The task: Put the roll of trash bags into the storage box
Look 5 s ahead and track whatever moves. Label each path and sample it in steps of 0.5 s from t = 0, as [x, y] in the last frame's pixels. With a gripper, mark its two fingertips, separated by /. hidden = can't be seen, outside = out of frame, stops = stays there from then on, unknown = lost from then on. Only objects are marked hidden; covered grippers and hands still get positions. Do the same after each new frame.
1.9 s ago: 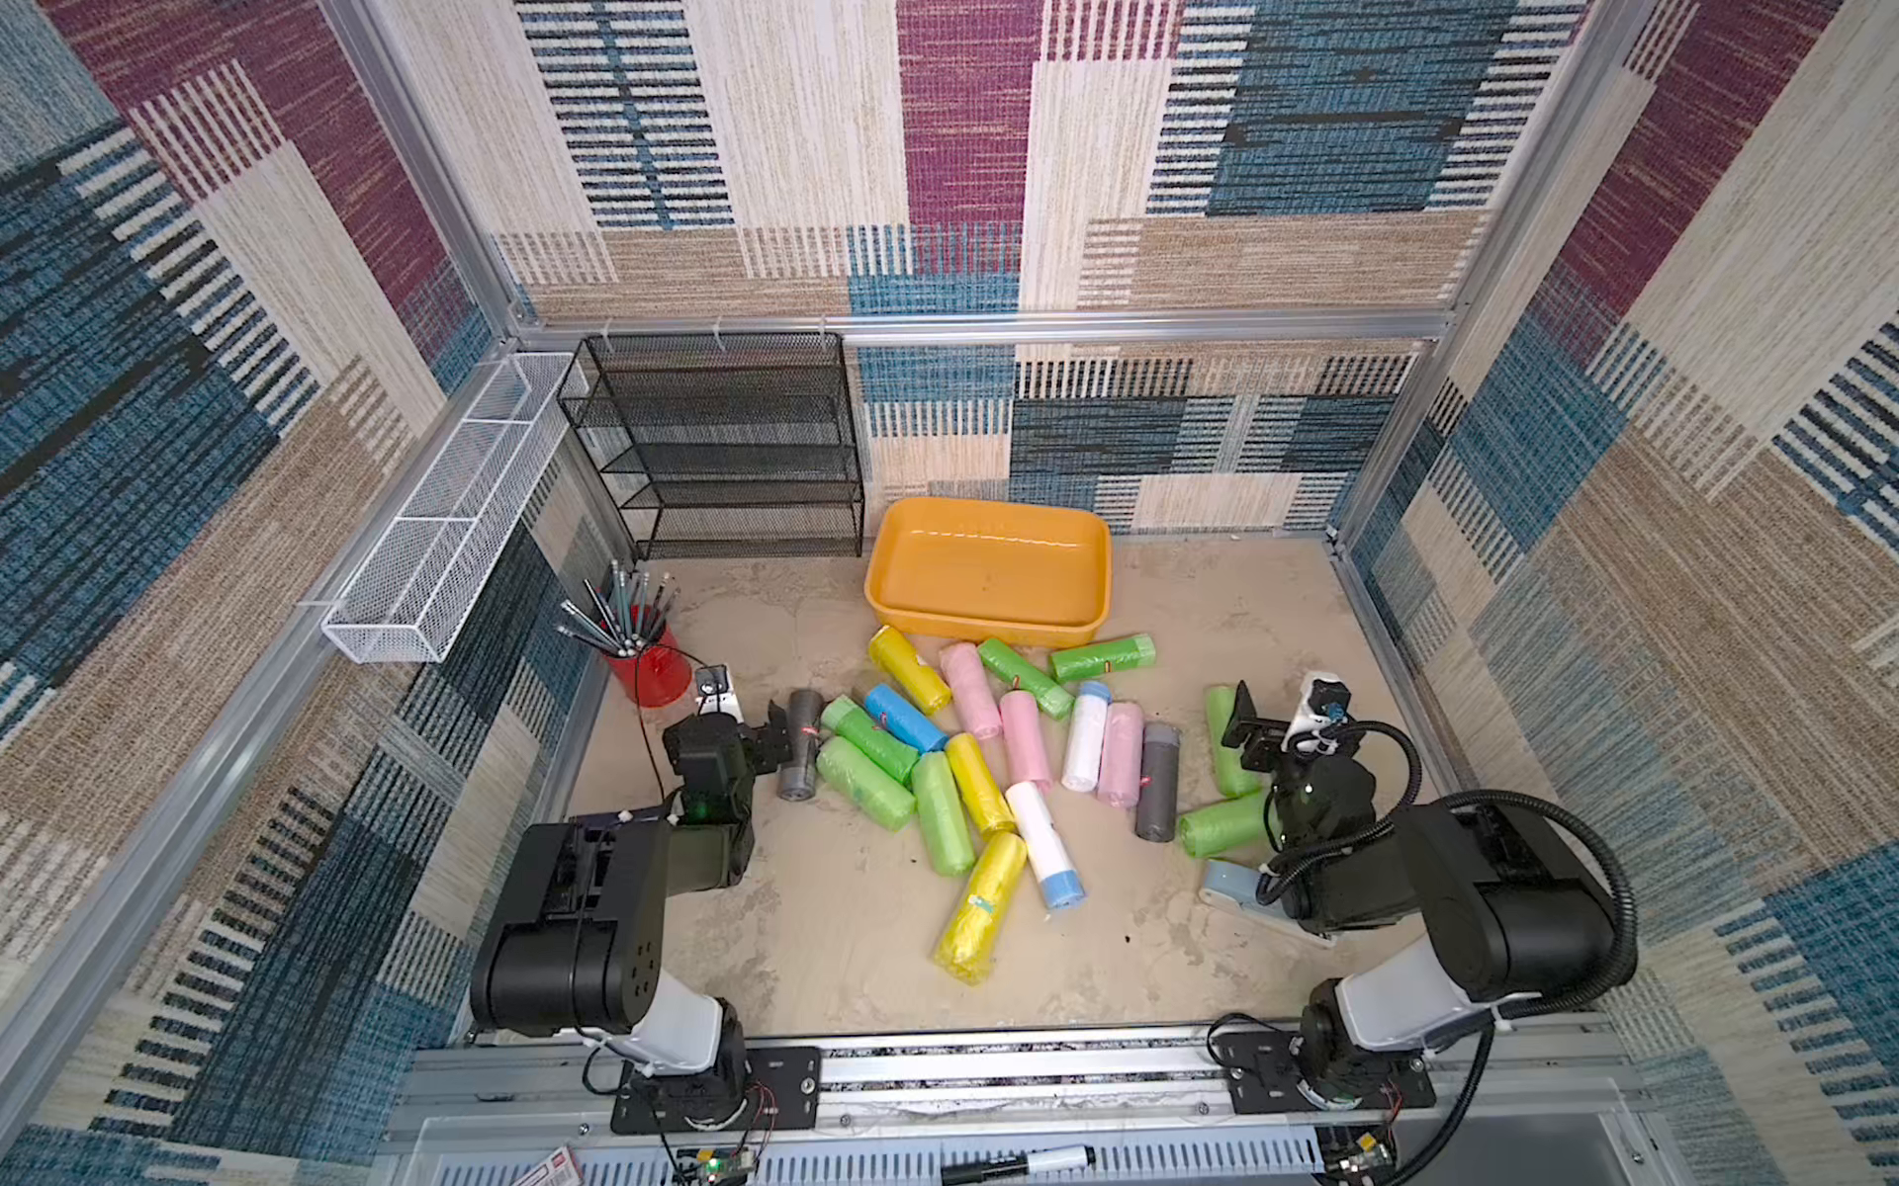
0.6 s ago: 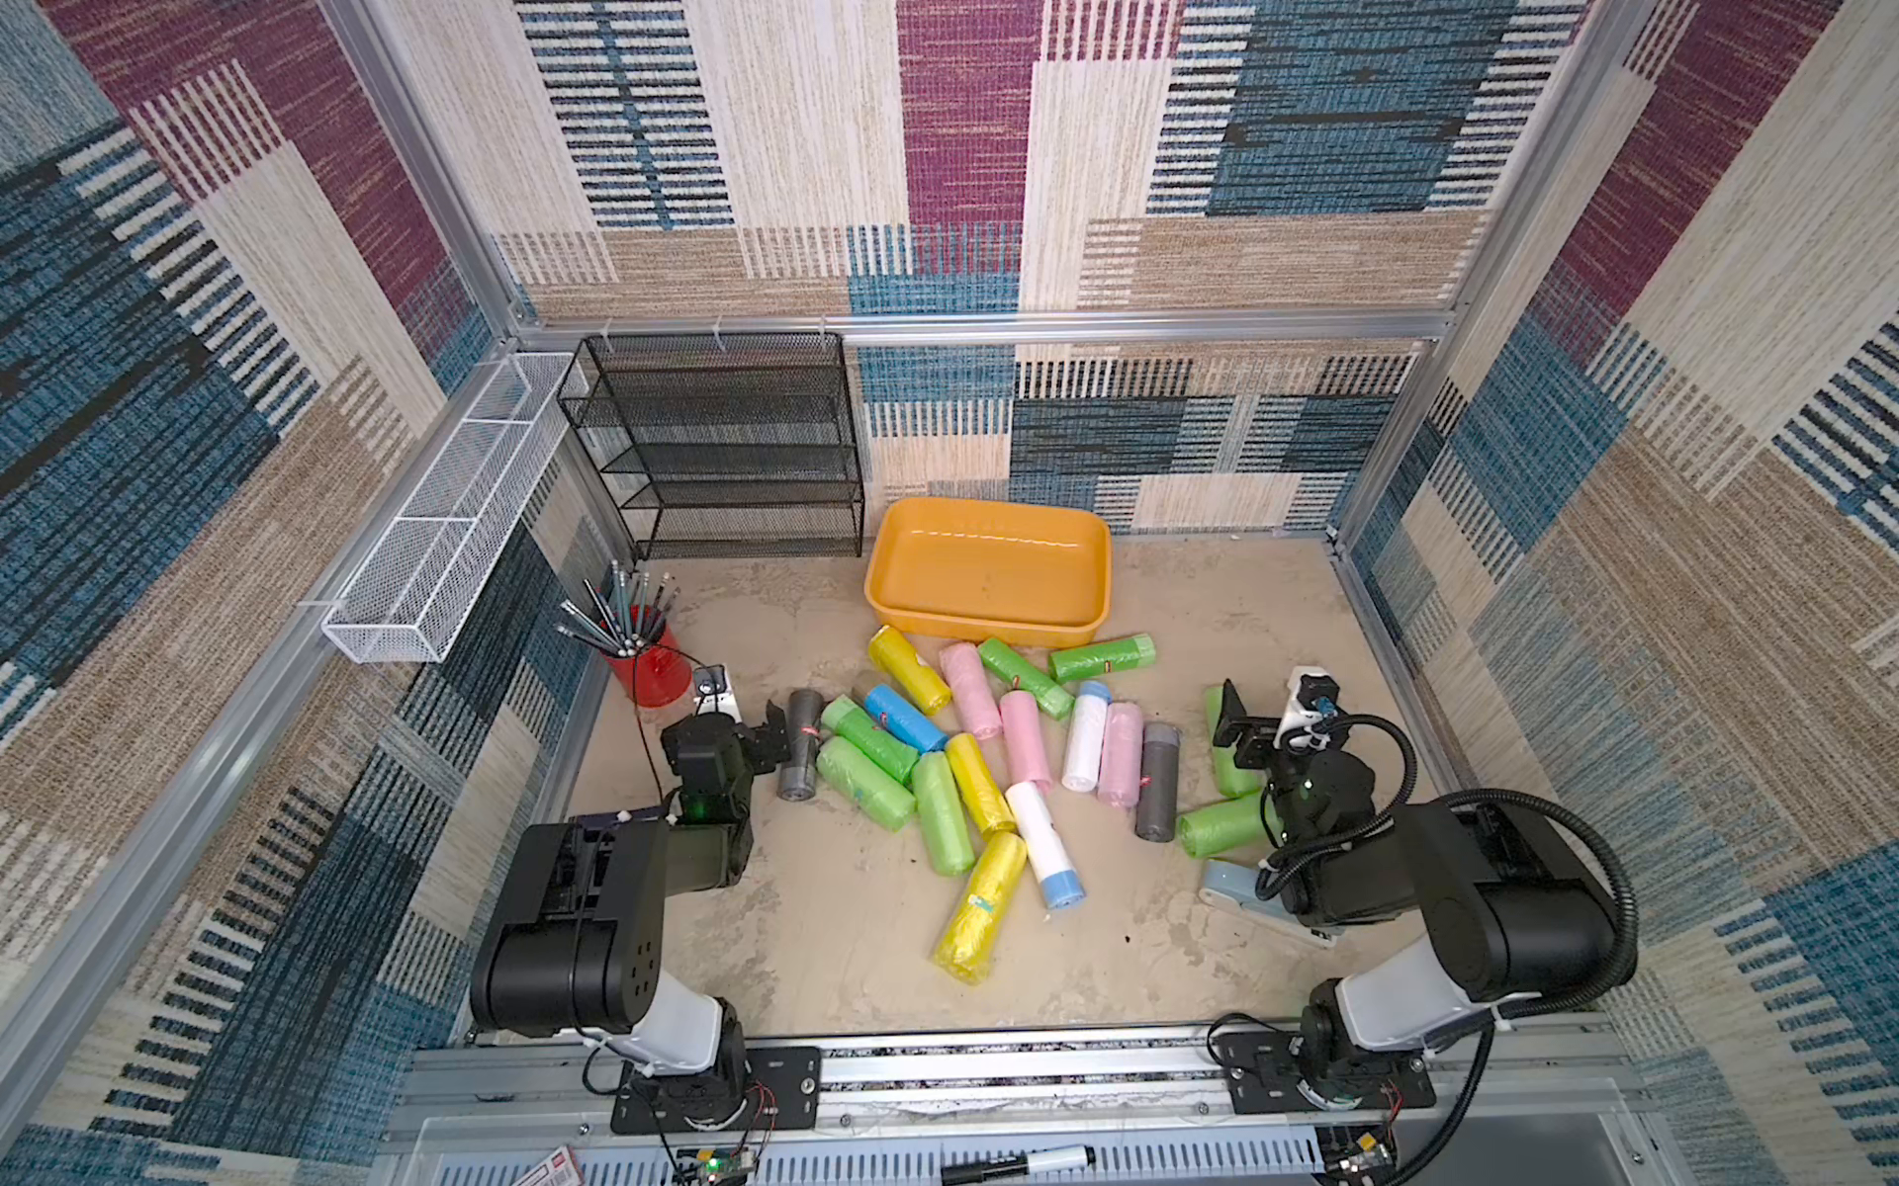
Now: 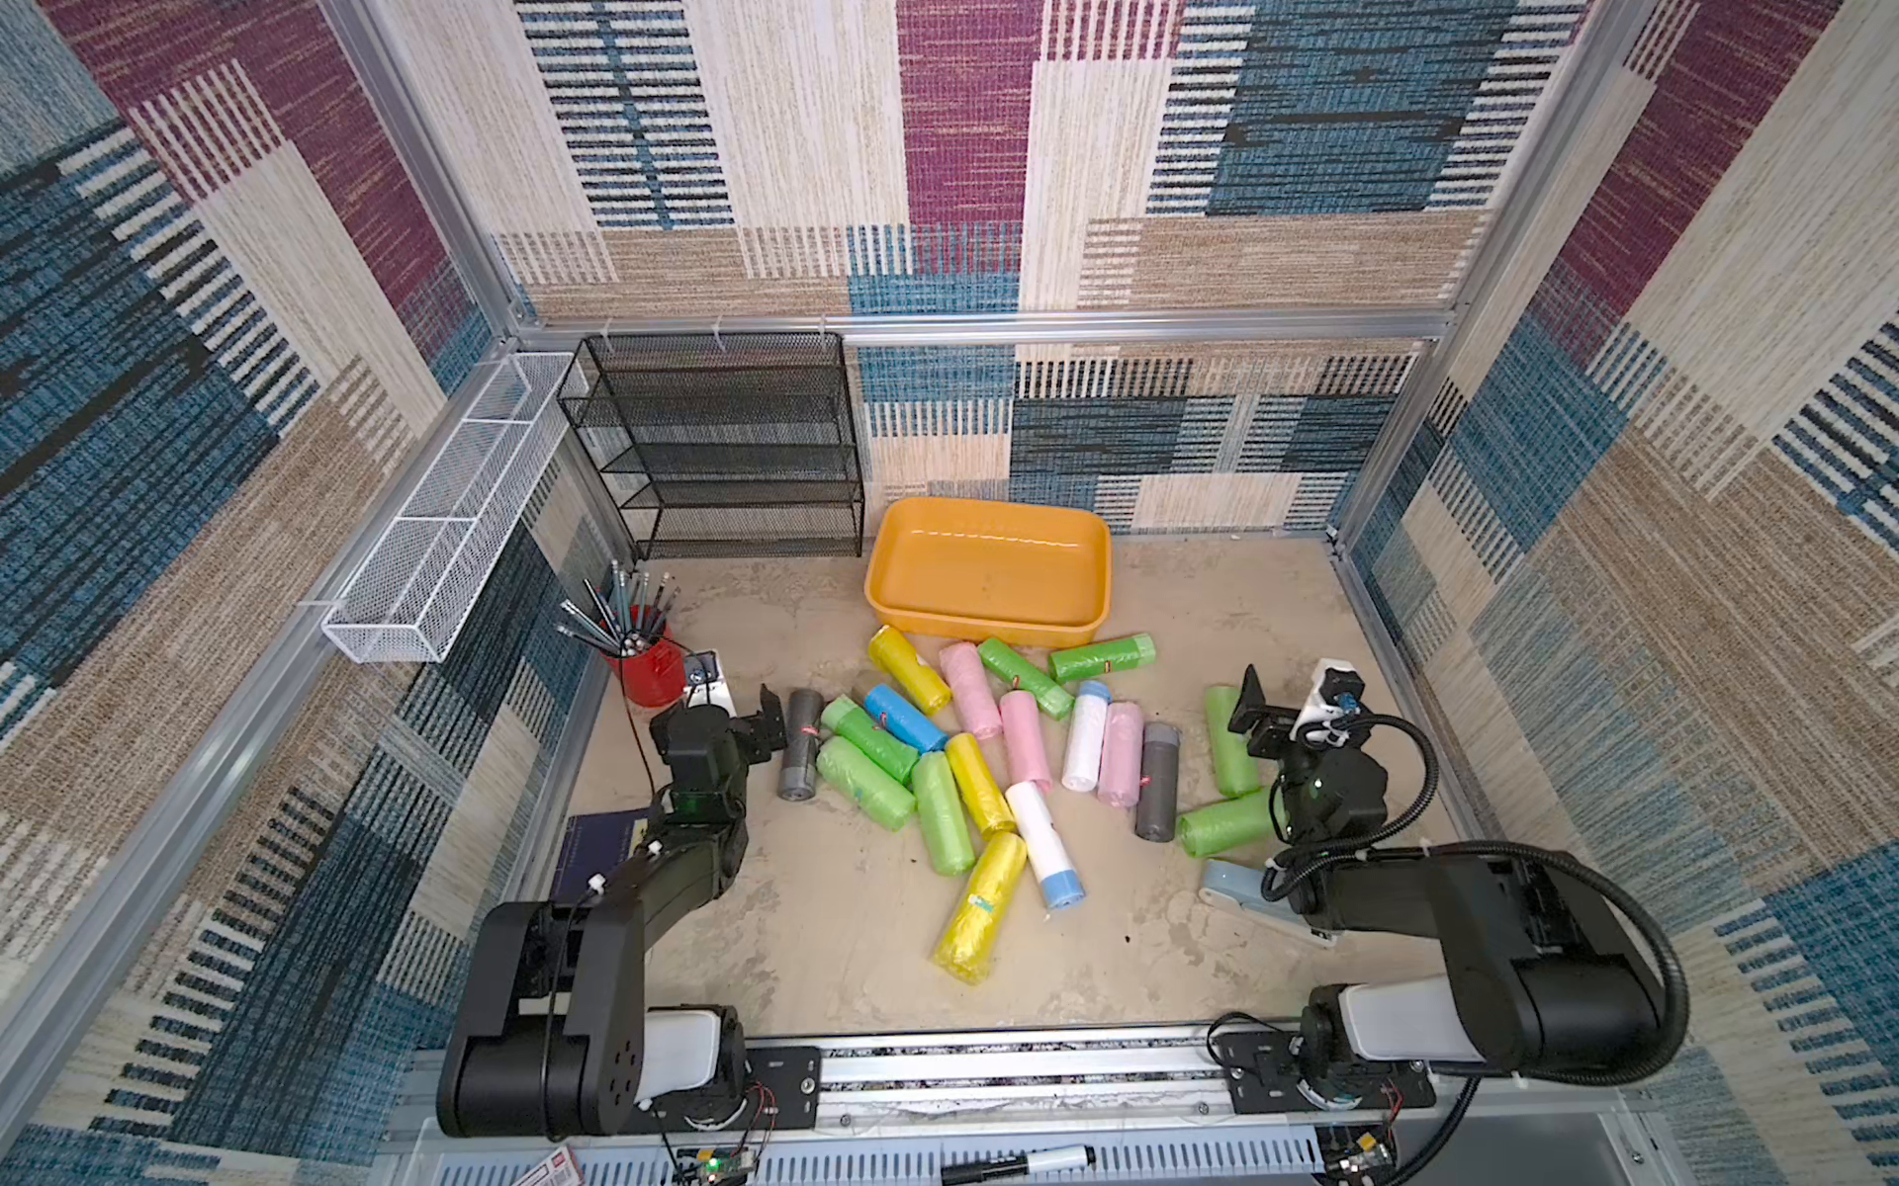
large yellow trash bag roll: [982, 904] [982, 904] [982, 904] [982, 904] [982, 904] [981, 906] [979, 904] [979, 901] [977, 877] [986, 784] [973, 657]
robot's left gripper: [685, 704]/[763, 691] [756, 678]/[839, 668] [859, 754]/[933, 759] [923, 831]/[984, 844] [928, 861]/[984, 873] [954, 880]/[1000, 891] [961, 895]/[1005, 904] [972, 895]/[1003, 901] [971, 877]/[999, 883] [982, 772]/[1012, 778] [977, 649]/[1005, 654]
robot's right gripper: [1252, 670]/[1333, 682] [1290, 630]/[1362, 662] [1219, 678]/[1278, 704] [1197, 702]/[1258, 728] [1200, 714]/[1262, 742] [1204, 708]/[1268, 736] [1208, 705]/[1273, 733] [1207, 709]/[1271, 737] [1194, 705]/[1250, 733] [1177, 707]/[1221, 737] [1176, 715]/[1218, 744]

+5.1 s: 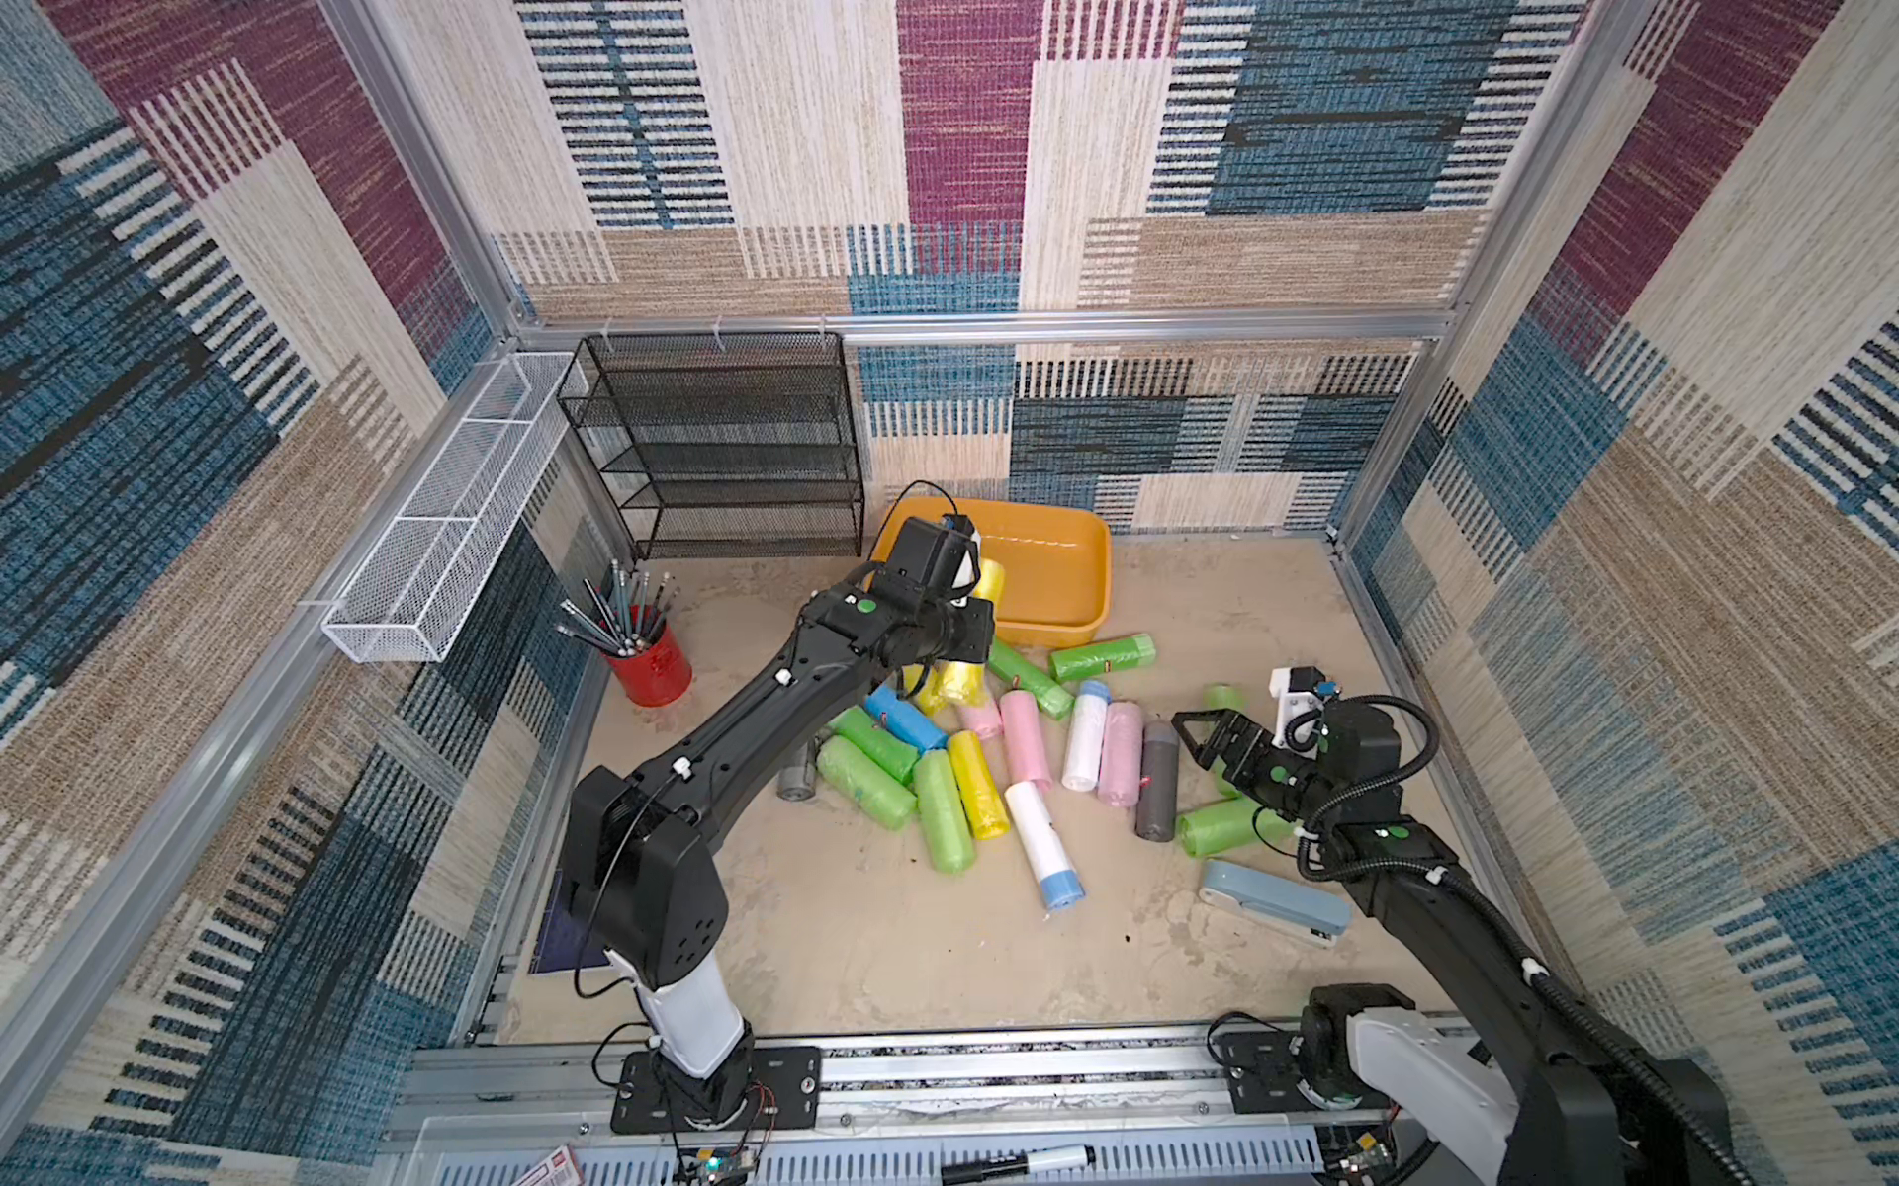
large yellow trash bag roll: [970, 632] [935, 575] [911, 569] [911, 572] hidden hidden [908, 575] stops
robot's left gripper: [967, 626]/[995, 630] [927, 557]/[952, 563] [904, 549]/[928, 555] [904, 550]/[928, 556] [890, 565]/[931, 577] [884, 552]/[935, 567] [868, 586]/[933, 593] [851, 631]/[925, 624] [834, 694]/[907, 685] [819, 706]/[893, 696] [820, 712]/[893, 701]
robot's right gripper: [1175, 719]/[1218, 747] [1184, 733]/[1227, 758] [1186, 755]/[1228, 783] [1185, 759]/[1226, 788] [1197, 745]/[1250, 771] [1196, 740]/[1253, 766] [1180, 729]/[1231, 751] [1141, 723]/[1189, 740] [1109, 732]/[1159, 745] [1068, 770]/[1124, 782] [1041, 816]/[1102, 828]

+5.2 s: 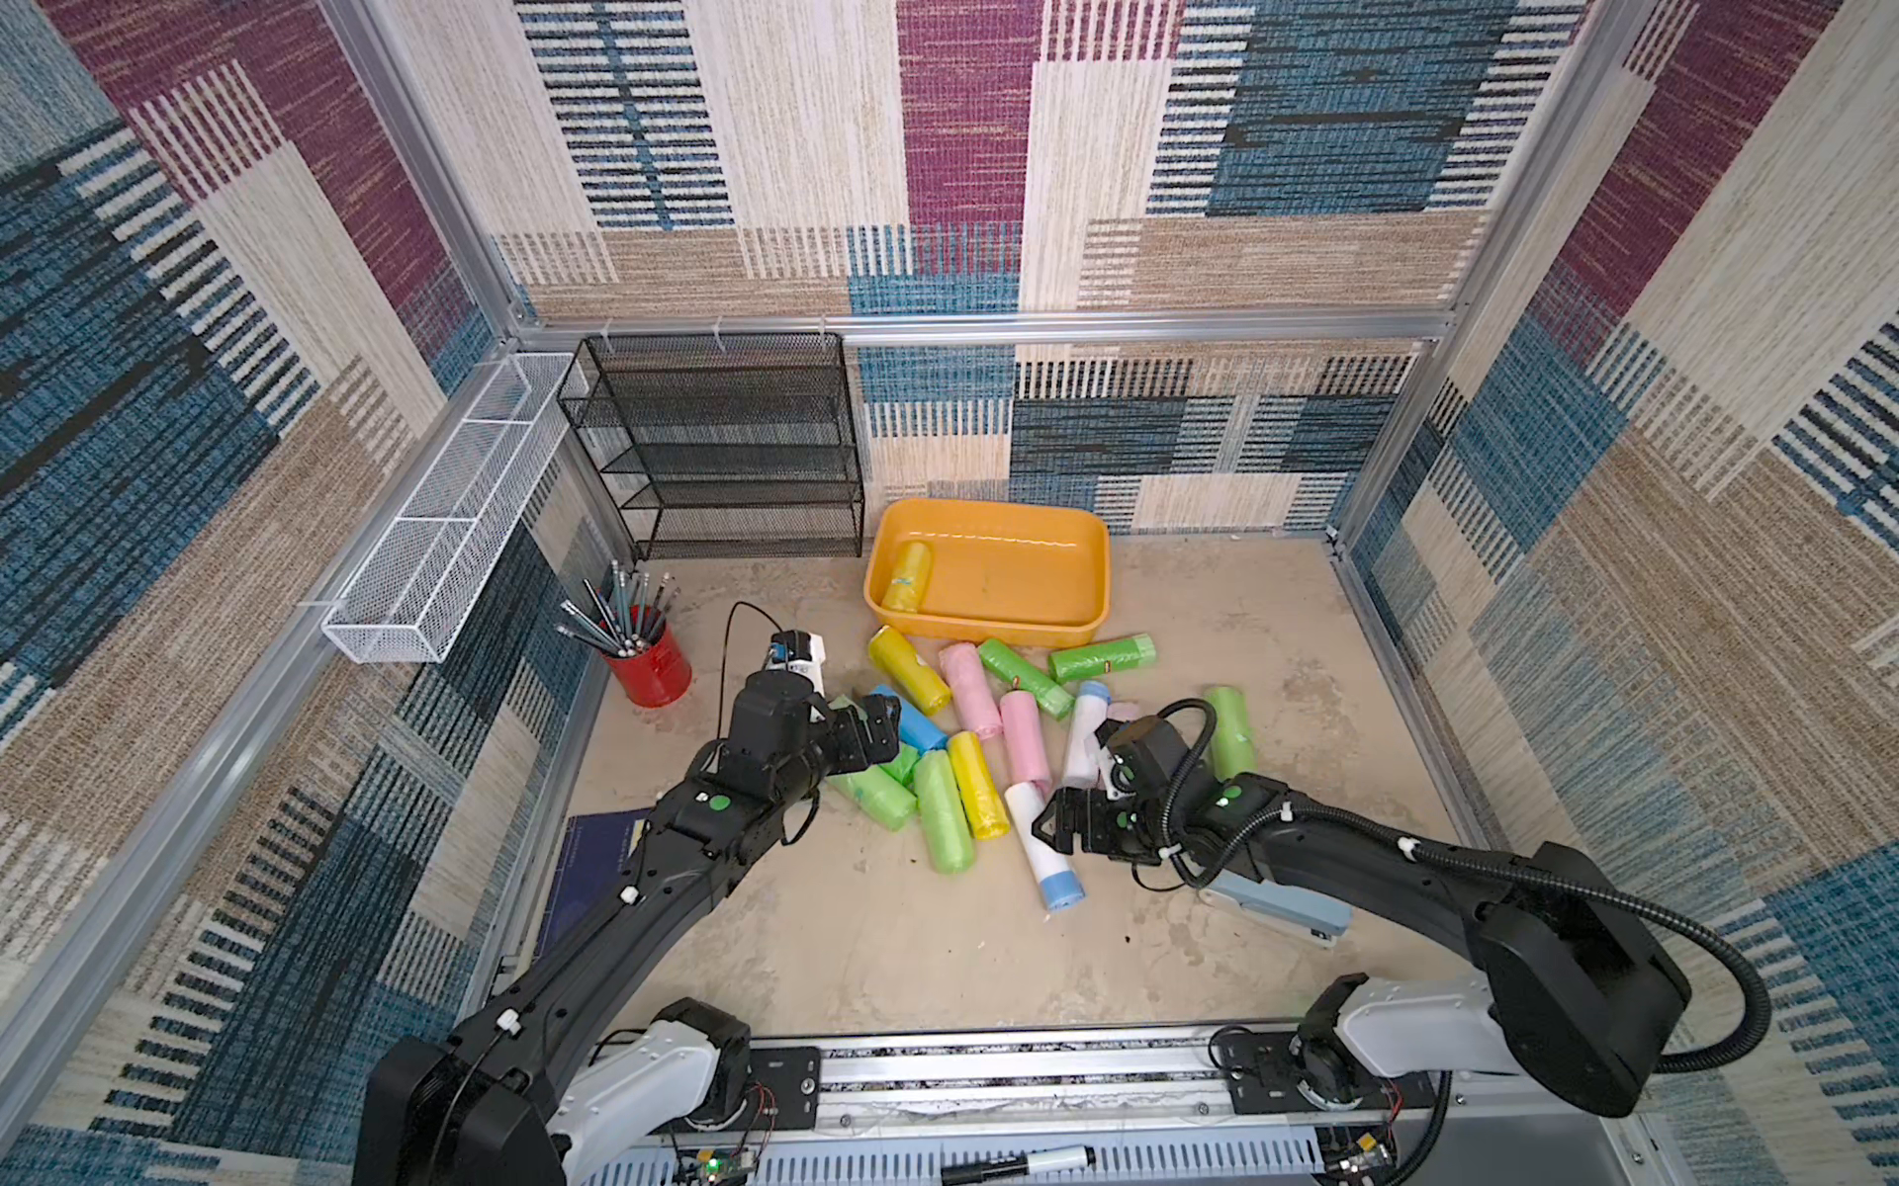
white roll with blue end: [1044, 845] [1044, 845] [1044, 845] [1043, 845] [1041, 845] [1042, 841] [1039, 833] [1022, 824] [1007, 798] [993, 749] [995, 668]
robot's right gripper: [1034, 830]/[1094, 840] [1029, 842]/[1075, 849] [1031, 848]/[1065, 854] [1026, 853]/[1054, 857] [1025, 851]/[1048, 856] [1032, 850]/[1052, 856] [1024, 837]/[1042, 844] [1005, 822]/[1021, 830] [995, 809]/[1010, 817] [977, 749]/[992, 756] [972, 679]/[986, 686]

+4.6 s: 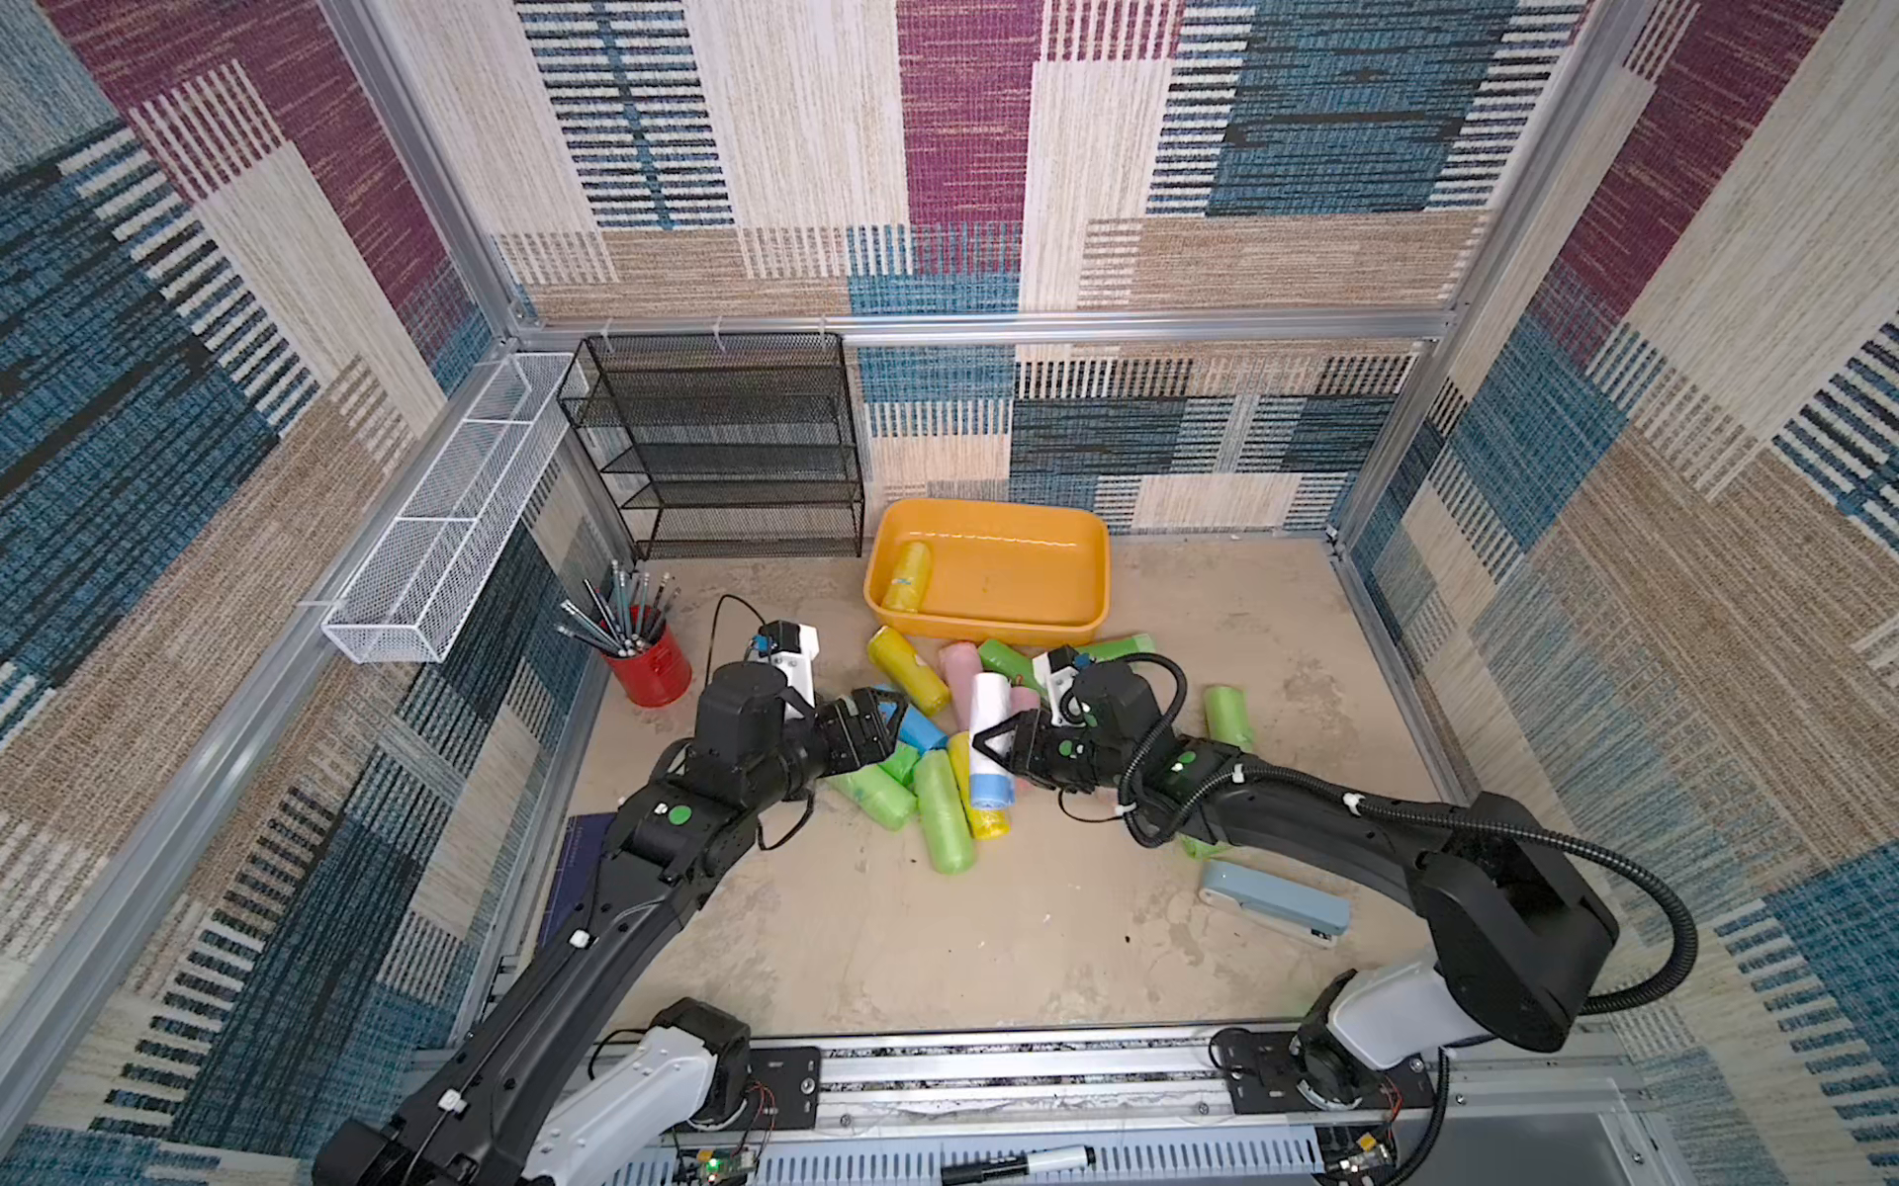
white roll with blue end: [991, 741] [996, 657] [1027, 608] [1069, 573] stops
robot's left gripper: [843, 715]/[904, 700] [819, 727]/[884, 711] [821, 726]/[885, 710] [827, 727]/[889, 710] [836, 720]/[896, 703] [827, 722]/[894, 703] [789, 725]/[866, 705] [768, 735]/[848, 718] [790, 771]/[861, 756] [809, 807]/[868, 784] [825, 803]/[873, 780]
robot's right gripper: [976, 741]/[990, 748] [975, 666]/[989, 672] [1027, 583]/[1040, 591] [1056, 561]/[1071, 568] [1077, 572]/[1094, 577] [1055, 560]/[1098, 572] [1048, 546]/[1113, 557] [1066, 568]/[1129, 577] [1085, 632]/[1145, 640] [1096, 672]/[1157, 676] [1095, 680]/[1155, 684]

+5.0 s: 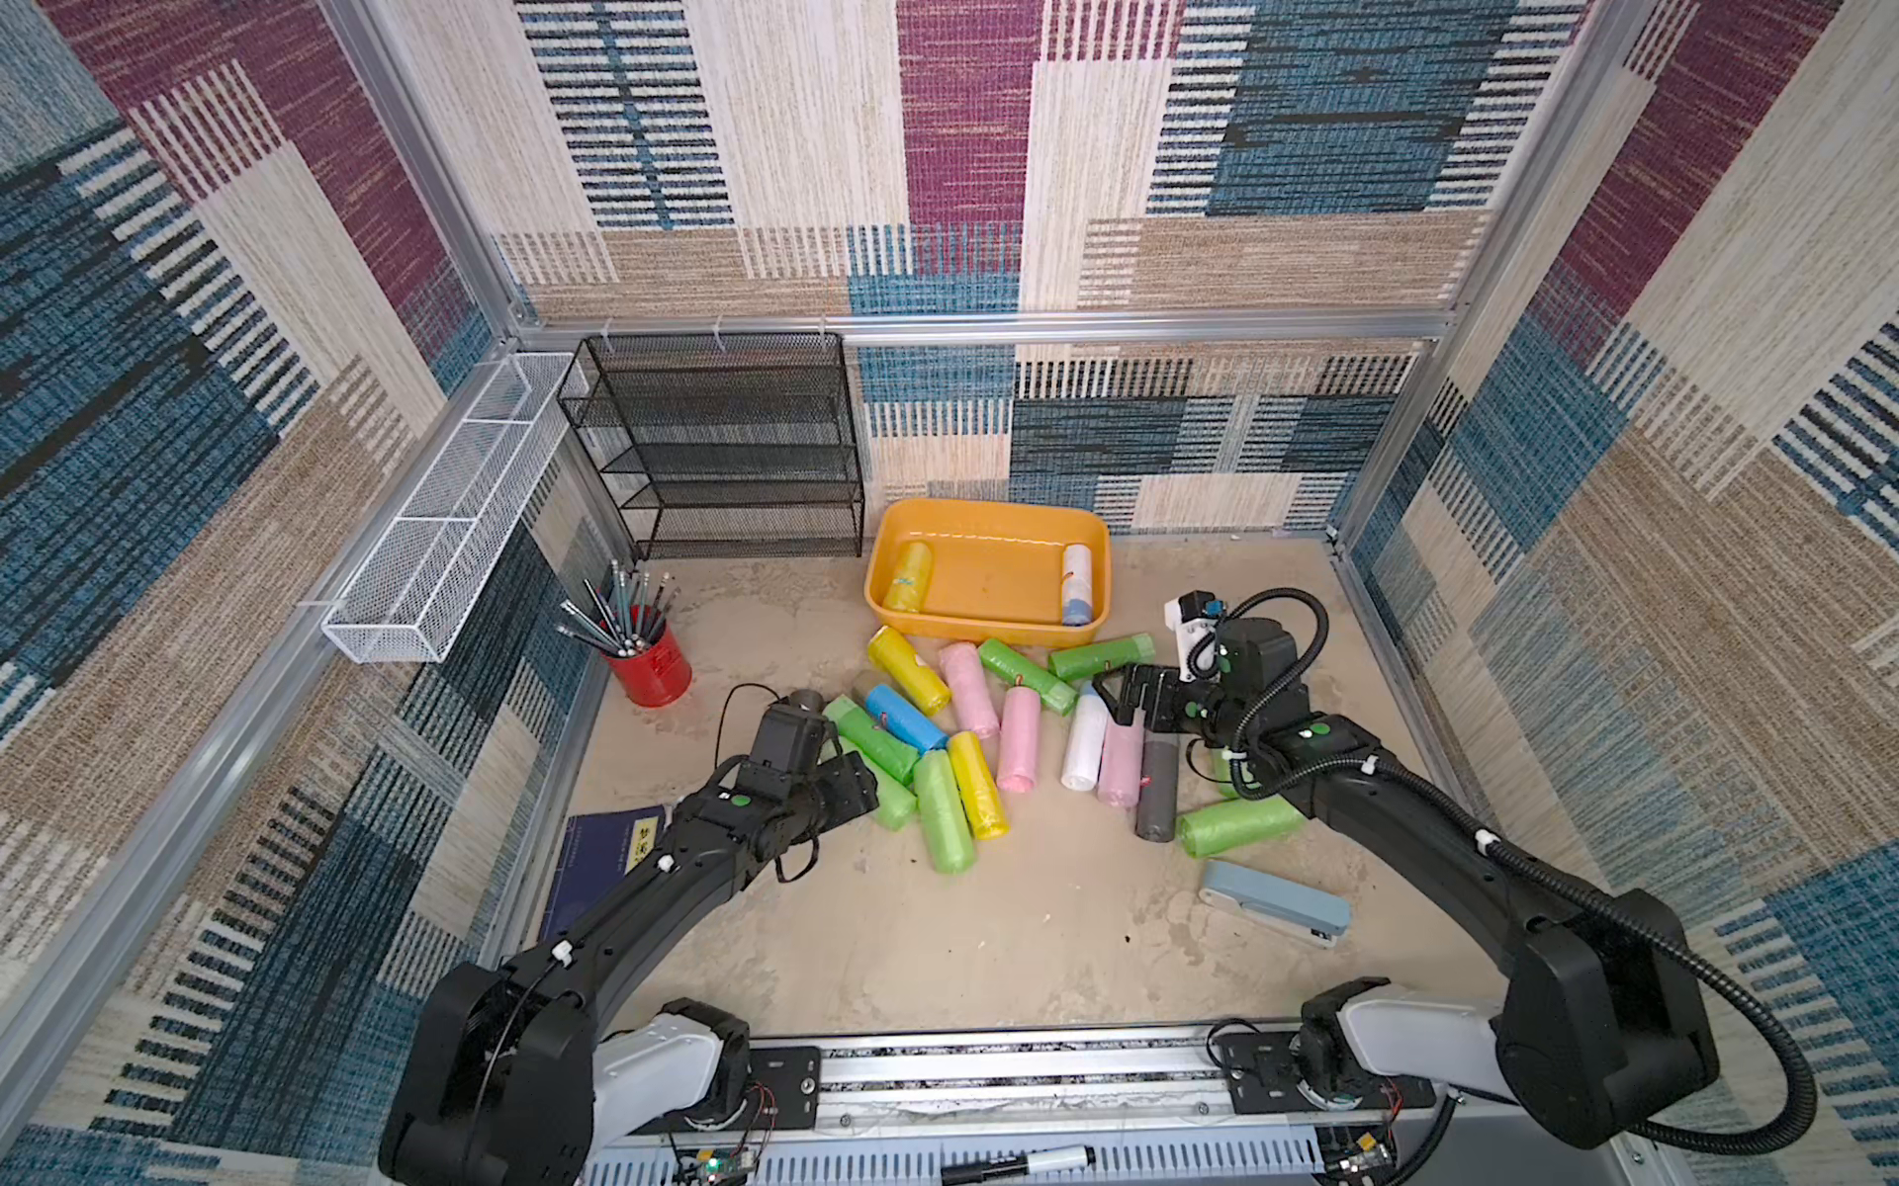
light green trash bag roll: [866, 783] [866, 783] [865, 783] [862, 788] [854, 806] [860, 796] [877, 764] [915, 686] [931, 627] [940, 573] [942, 567]
robot's left gripper: [826, 803]/[873, 780] [841, 796]/[884, 776] [851, 798]/[885, 783] [854, 796]/[884, 784] [841, 817]/[871, 807] [842, 814]/[872, 804] [865, 780]/[894, 771] [905, 699]/[934, 691] [932, 583]/[961, 579] [933, 532]/[960, 537] [930, 554]/[956, 562]
robot's right gripper: [1094, 680]/[1154, 684] [1092, 686]/[1151, 689] [1096, 697]/[1156, 698] [1096, 698]/[1155, 700] [1092, 707]/[1150, 713] [1084, 710]/[1137, 719] [1077, 723]/[1121, 736] [1063, 697]/[1101, 713] [1065, 675]/[1108, 688] [1081, 711]/[1126, 726] [1081, 714]/[1123, 733]

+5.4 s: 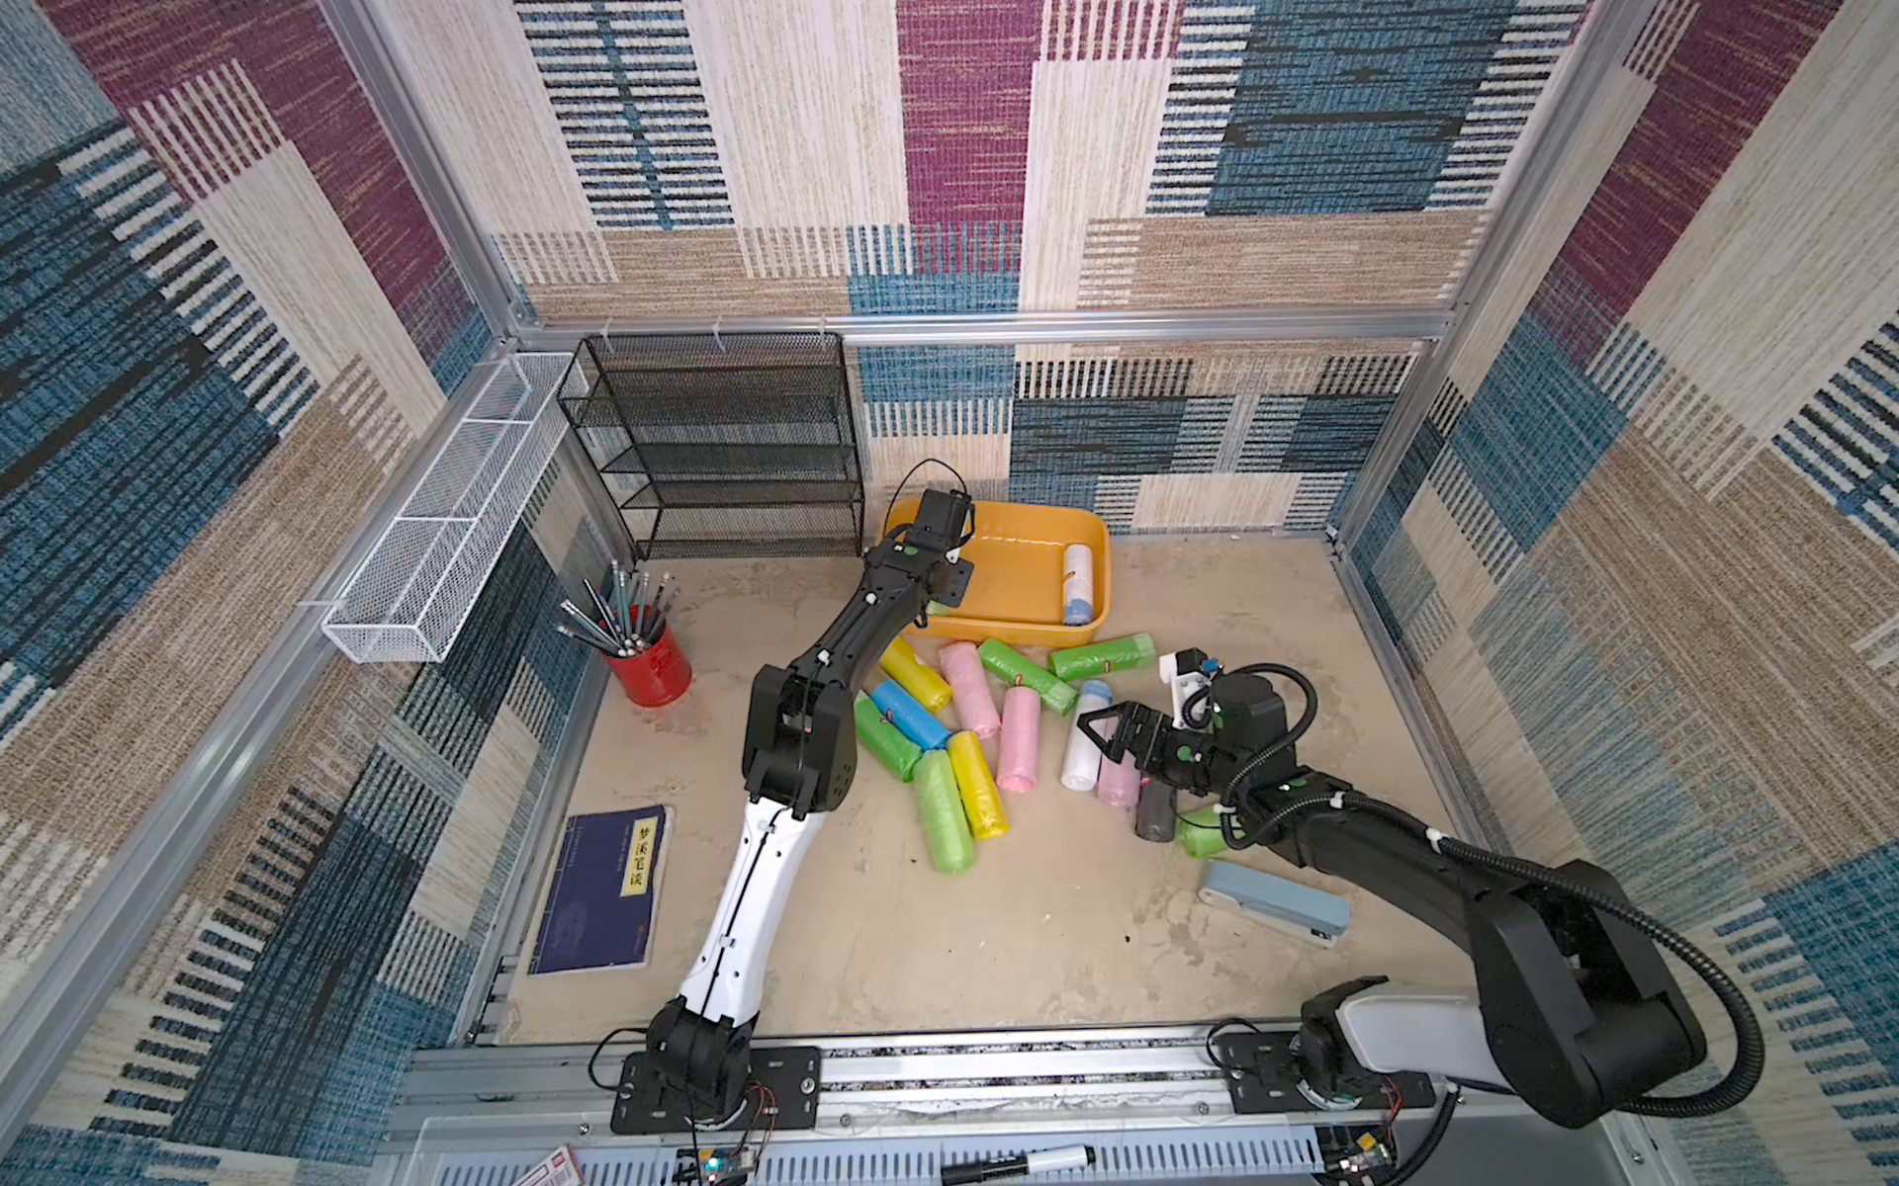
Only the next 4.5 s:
robot's left gripper: [923, 566]/[955, 578] [908, 577]/[944, 591] [905, 593]/[935, 601] [907, 607]/[934, 614] [912, 609]/[942, 613] [928, 620]/[960, 619] [950, 635]/[980, 632] [947, 652]/[996, 643] stops
robot's right gripper: [1080, 721]/[1122, 741] [1078, 723]/[1120, 745] [1075, 716]/[1117, 737] [1079, 708]/[1127, 726] [1086, 711]/[1141, 727] [1102, 726]/[1164, 741] [1124, 763]/[1173, 776] [1134, 771]/[1179, 784] stops

